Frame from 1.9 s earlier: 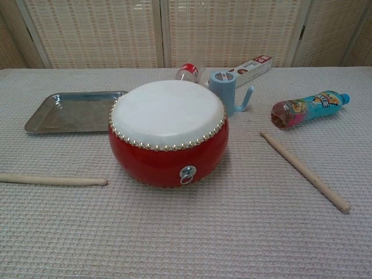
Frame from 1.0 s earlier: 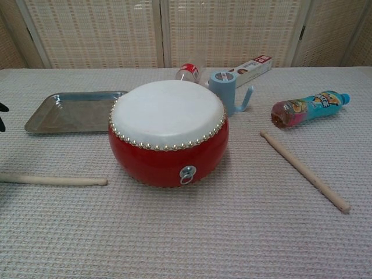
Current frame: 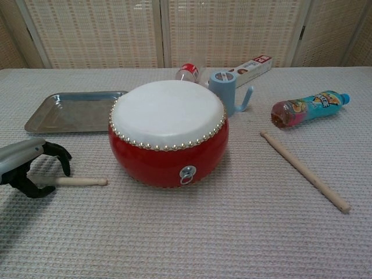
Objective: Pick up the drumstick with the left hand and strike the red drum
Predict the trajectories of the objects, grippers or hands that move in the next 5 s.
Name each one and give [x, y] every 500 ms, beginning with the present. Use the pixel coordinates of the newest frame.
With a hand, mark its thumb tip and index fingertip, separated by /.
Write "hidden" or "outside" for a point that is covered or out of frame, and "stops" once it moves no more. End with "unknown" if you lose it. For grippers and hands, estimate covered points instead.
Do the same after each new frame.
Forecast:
wooden drumstick: [49, 180] [49, 180] [38, 166] [25, 141] [15, 133] [11, 141] [11, 148] [15, 148] [17, 151] [19, 152] [23, 147]
left robot hand: [54, 188]/[68, 175] [58, 186]/[69, 177] [52, 177]/[61, 169] [28, 146]/[32, 134] [10, 130]/[11, 117] [5, 135]/[11, 122] [12, 130]/[20, 115] [22, 123]/[32, 107] [37, 137]/[49, 118] [47, 144]/[46, 126] [58, 146]/[50, 128]

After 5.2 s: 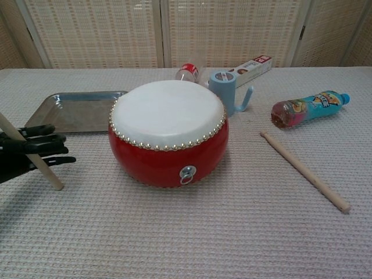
wooden drumstick: [25, 144] [40, 129] [52, 132] [46, 138] [36, 142] [33, 147] [30, 152] [32, 146] [45, 146] [40, 129] [34, 104]
left robot hand: [63, 147]/[53, 128] [72, 146]/[63, 126] [73, 155]/[65, 132] [70, 158]/[63, 134] [67, 161]/[59, 133] [71, 178]/[62, 145] [77, 191]/[67, 157] [80, 185]/[66, 158] [74, 170]/[65, 156] [62, 153]/[52, 134] [44, 126]/[32, 99]

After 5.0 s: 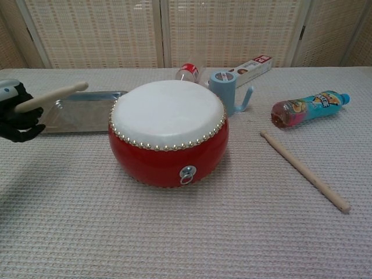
wooden drumstick: [34, 104] [61, 74] [102, 90] [103, 76] [108, 85] [109, 65] [110, 86] [110, 91] [115, 74] [114, 79] [115, 70]
left robot hand: [44, 126]/[32, 99] [59, 92]/[57, 73] [89, 100]/[94, 83] [95, 94]/[96, 71] [96, 98]/[100, 79] [100, 86]/[99, 61] [98, 100]/[103, 80] [98, 104]/[105, 85] [105, 92]/[107, 70] [104, 95]/[108, 73] [106, 87]/[108, 65]

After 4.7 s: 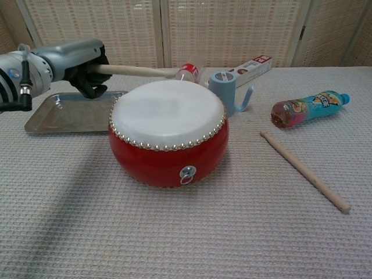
wooden drumstick: [116, 70] [115, 70] [114, 71] [112, 78] [106, 81] [73, 59] [82, 69] [88, 78] [91, 84] [93, 105] [96, 97]
left robot hand: [106, 88]/[108, 65] [106, 87]/[108, 65] [105, 87]/[107, 66] [102, 93]/[105, 73] [97, 95]/[101, 75] [68, 77]/[66, 56] [75, 84]/[76, 66] [78, 90]/[83, 80] [78, 93]/[90, 88] [71, 106]/[80, 71] [66, 91]/[69, 48]

